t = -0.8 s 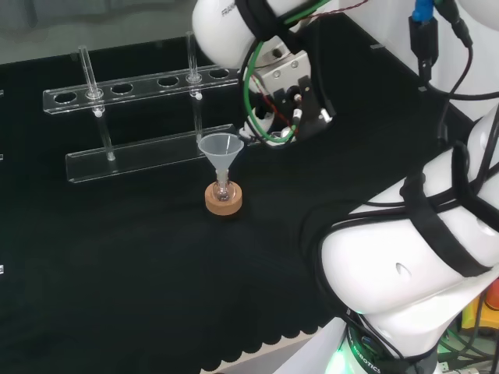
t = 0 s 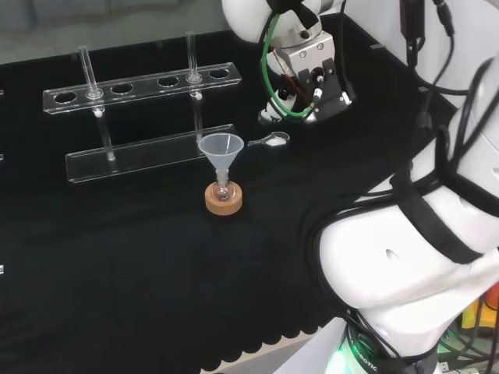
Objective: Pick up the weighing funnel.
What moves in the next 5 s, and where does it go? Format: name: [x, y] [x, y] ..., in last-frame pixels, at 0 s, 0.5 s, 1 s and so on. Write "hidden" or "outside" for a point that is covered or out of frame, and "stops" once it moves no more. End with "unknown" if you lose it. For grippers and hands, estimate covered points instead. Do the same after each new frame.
robot's hand: [274, 93] [285, 99] [287, 99] [285, 111] [284, 121] [284, 129] [278, 133] [277, 136] [276, 136] [275, 140] [277, 140]

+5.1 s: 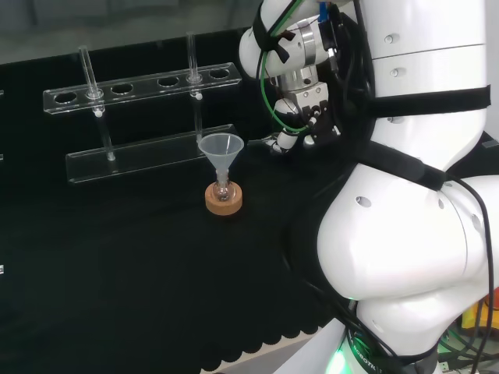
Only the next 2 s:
glass weighing funnel with white powder: [271, 140] [271, 140] [272, 140] [278, 122] [285, 111]
robot's hand: [277, 141] [279, 144] [284, 143] [291, 124] [299, 113]

